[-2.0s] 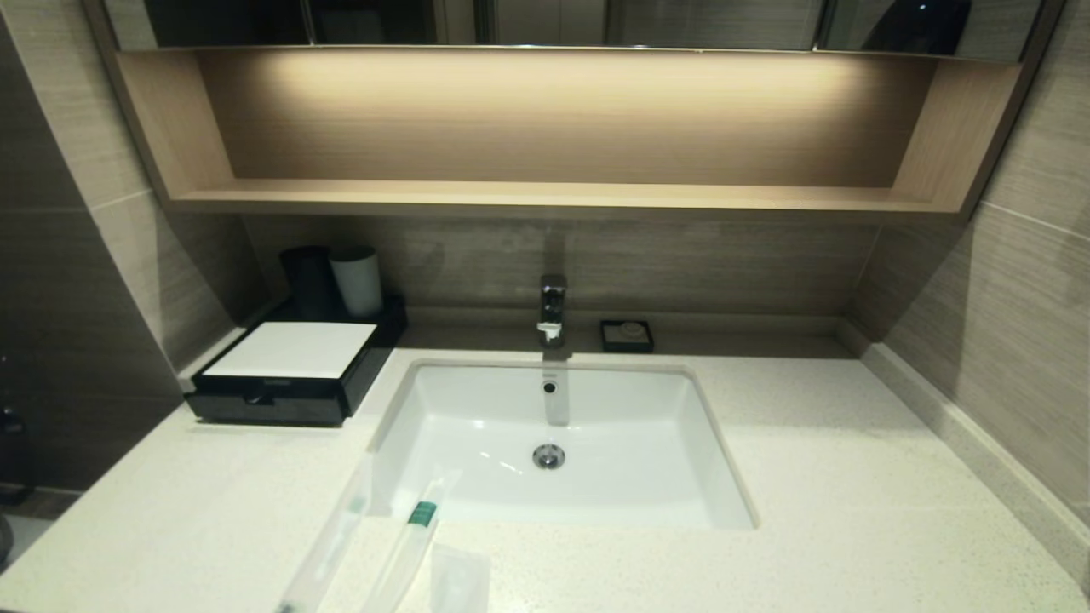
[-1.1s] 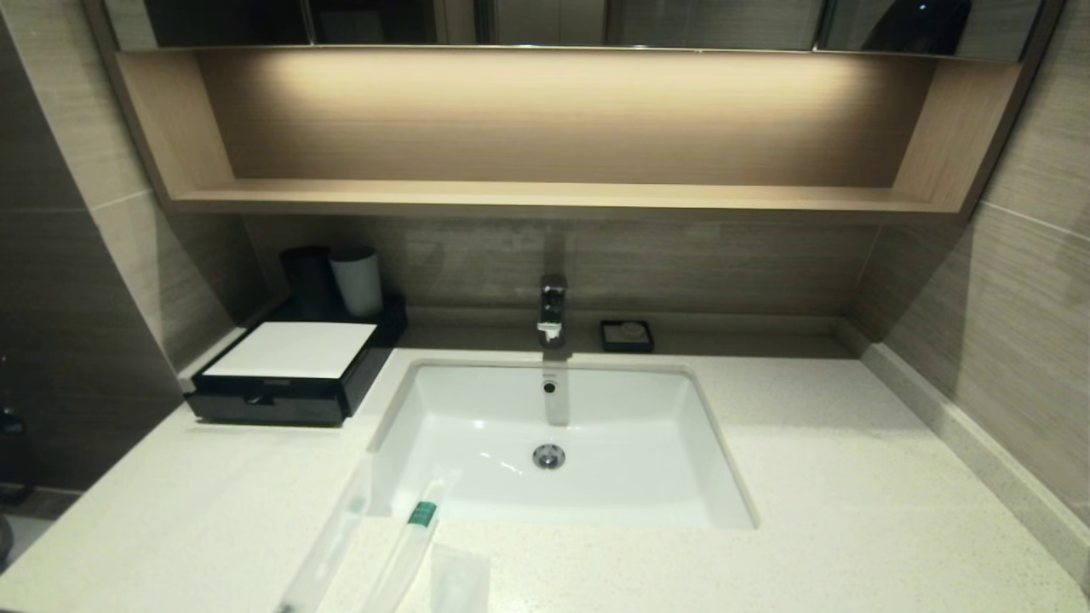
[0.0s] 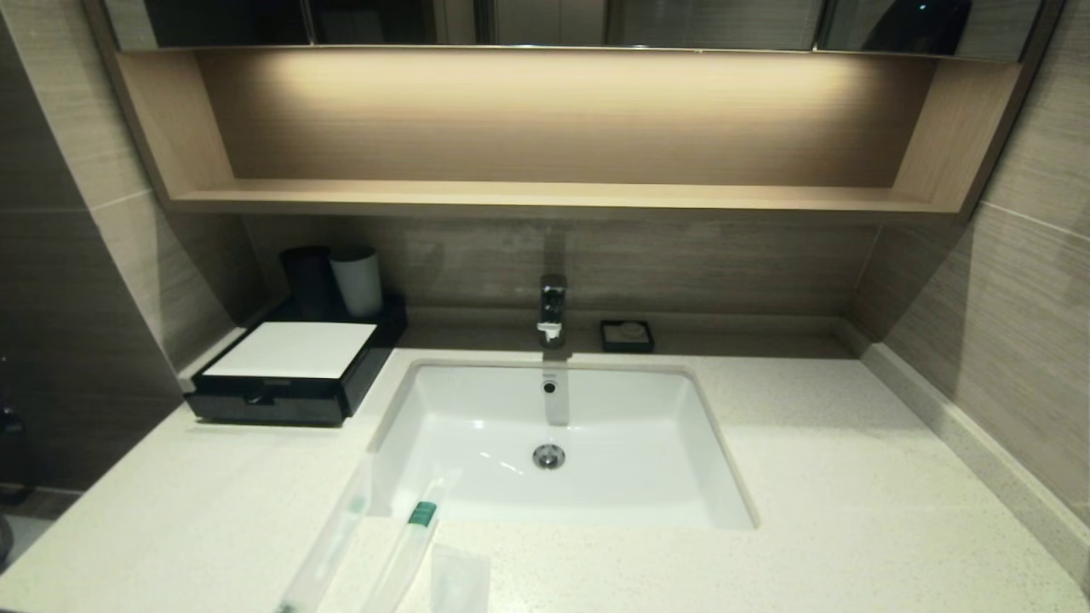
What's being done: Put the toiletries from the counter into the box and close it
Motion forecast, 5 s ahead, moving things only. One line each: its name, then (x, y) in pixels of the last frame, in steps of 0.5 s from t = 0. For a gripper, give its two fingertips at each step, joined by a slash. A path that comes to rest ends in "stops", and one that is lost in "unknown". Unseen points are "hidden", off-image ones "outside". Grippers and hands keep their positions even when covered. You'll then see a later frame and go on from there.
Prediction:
robot's left gripper: outside outside outside outside outside outside outside (55, 286)/(59, 286) (150, 316)/(153, 316) (192, 349)/(195, 349) (220, 354)/(222, 354)

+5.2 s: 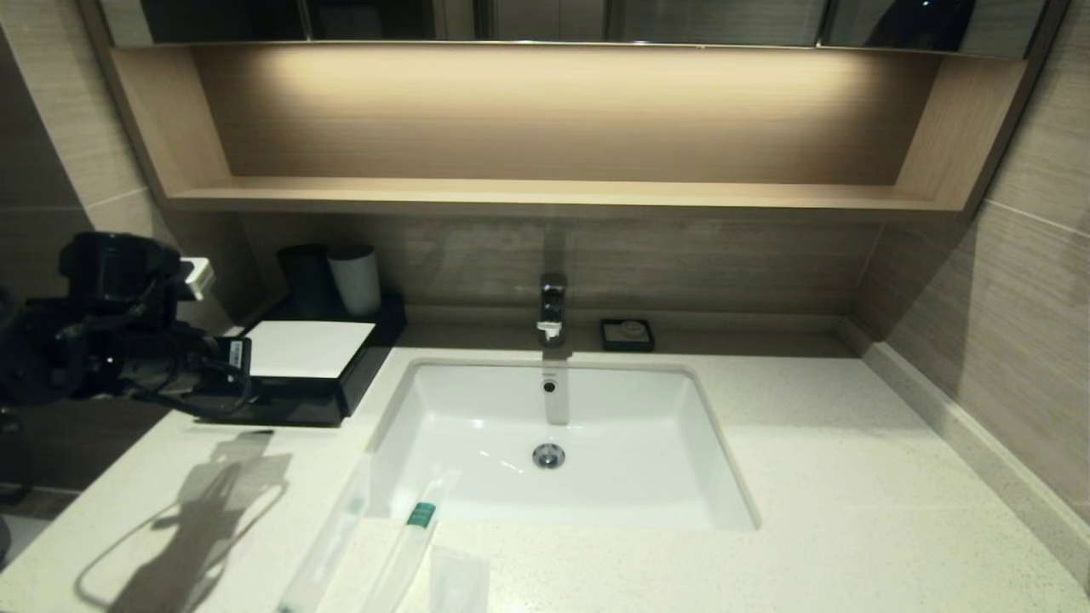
robot's left gripper: (228, 365)/(231, 365) (240, 374)/(242, 374) (244, 384)/(246, 384) (243, 392)/(245, 392) (243, 399)/(245, 398) (245, 401)/(247, 401) (249, 401)/(251, 400) stops

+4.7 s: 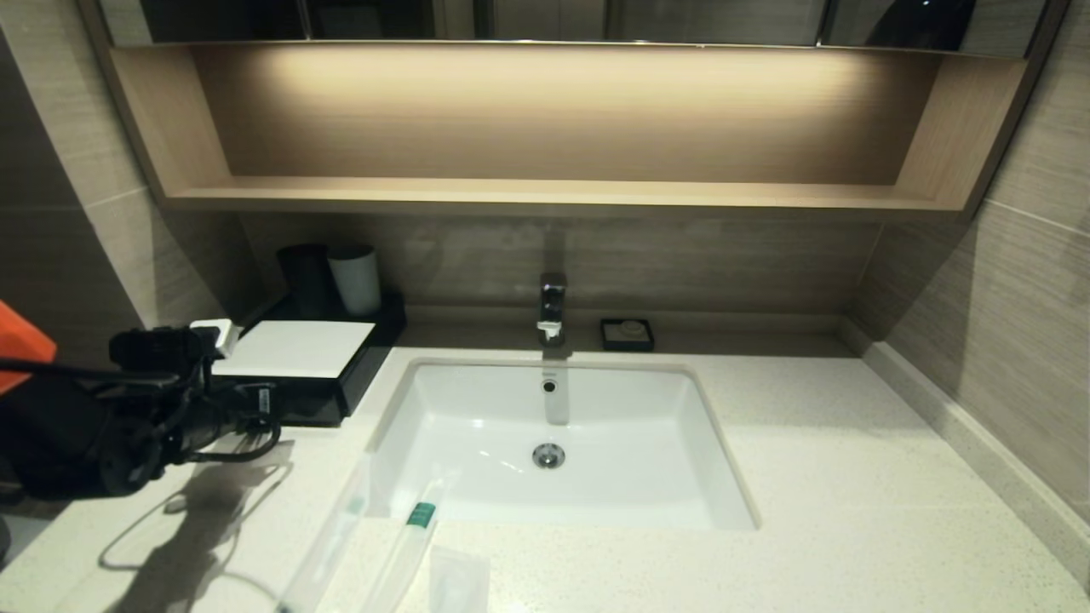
black box drawer: (288, 376) (288, 376) (288, 376) (288, 376) (288, 376) (288, 376) (287, 378) (284, 383) (281, 387) (278, 392) (276, 395)
robot's left gripper: (255, 398)/(257, 398) (257, 397)/(259, 396) (259, 396)/(261, 396) (260, 392)/(262, 392) (261, 395)/(263, 395) (261, 395)/(263, 395) (261, 401)/(263, 401) (257, 406)/(259, 406) (255, 414)/(257, 414) (251, 416)/(254, 416) (248, 421)/(250, 421)

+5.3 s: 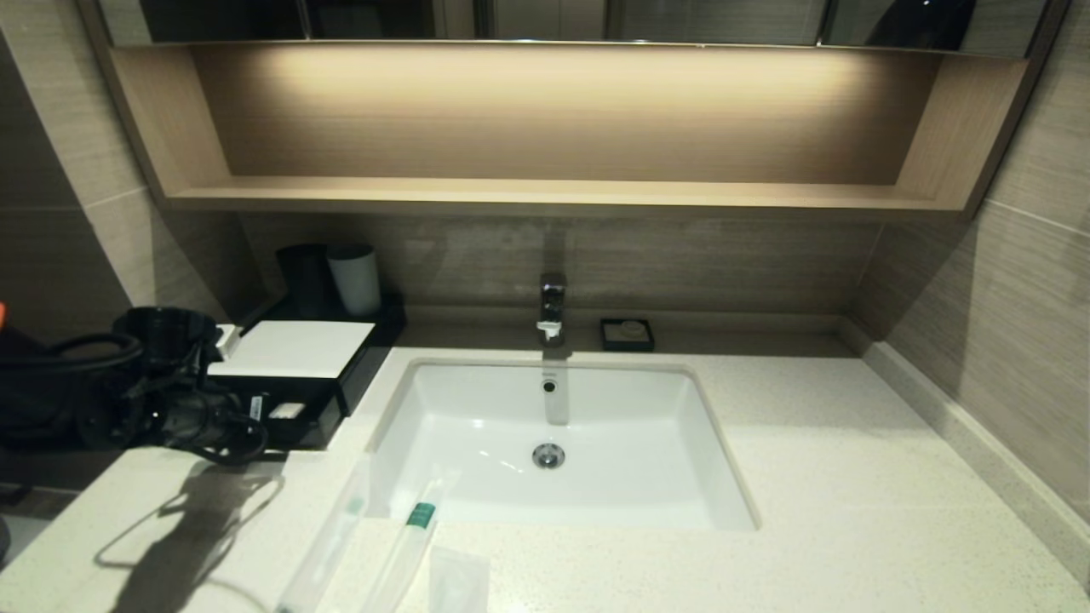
black box drawer: (274, 397) (270, 404) (266, 411) (263, 416) stops
robot's left gripper: (245, 422)/(247, 422) (240, 435)/(242, 435) (236, 440)/(238, 440) (231, 443)/(233, 443) (225, 453)/(227, 453) (218, 459)/(220, 459) (214, 461)/(216, 461) (191, 448)/(194, 448) (212, 460)/(215, 461) (255, 502)/(258, 502) (269, 560)/(271, 560)

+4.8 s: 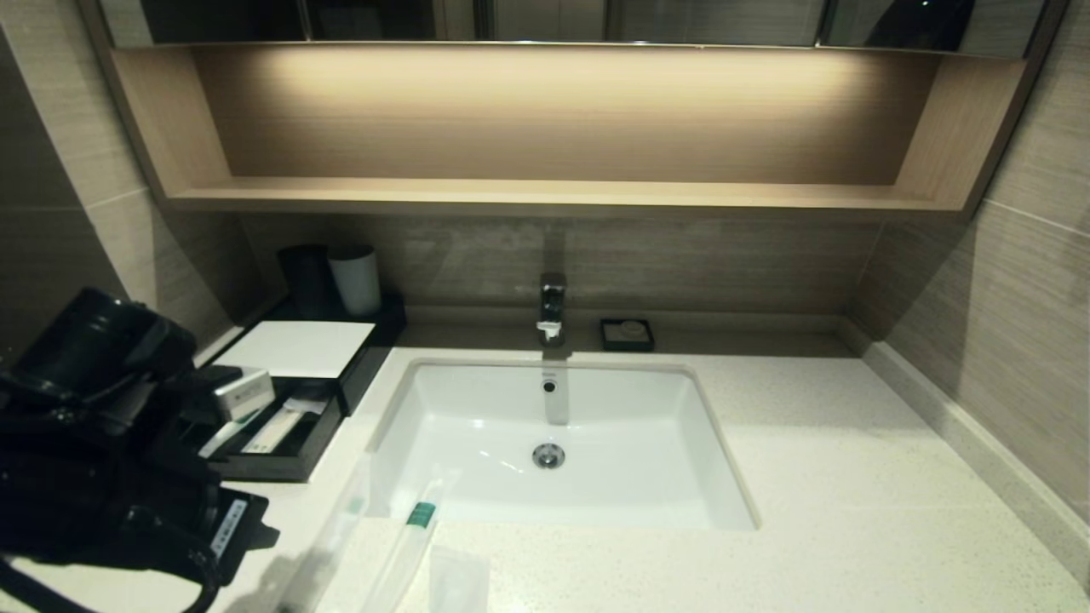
robot's left gripper: (269, 534)/(271, 535) (262, 589)/(265, 590) (265, 600)/(268, 600) (269, 607)/(271, 608) outside outside (266, 607)/outside (256, 598)/outside (249, 598)/outside stops

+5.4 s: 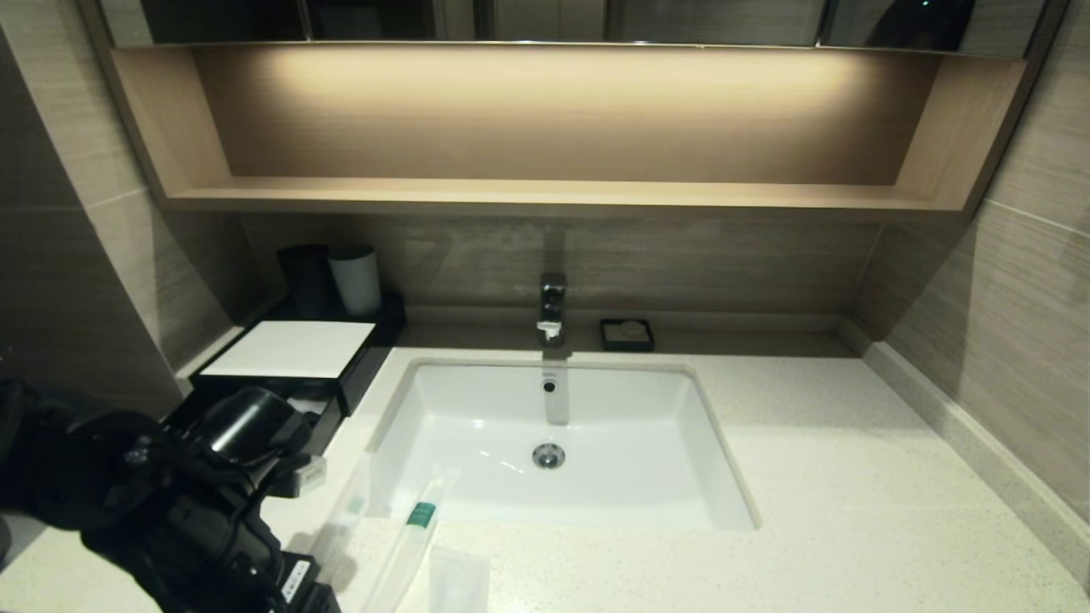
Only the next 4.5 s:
long translucent toiletry packet: (329, 543) (329, 543) (329, 543) (330, 540) (327, 533) (309, 510) (272, 475) (231, 448) (197, 427) (183, 420)
robot's left gripper: (241, 604)/outside (242, 606)/outside (237, 605)/outside (260, 605)/outside (278, 606)/(286, 608) (266, 569)/(274, 571) (213, 524)/(223, 525) (165, 495)/(176, 495) (163, 464)/(174, 463) (142, 452)/(153, 451)

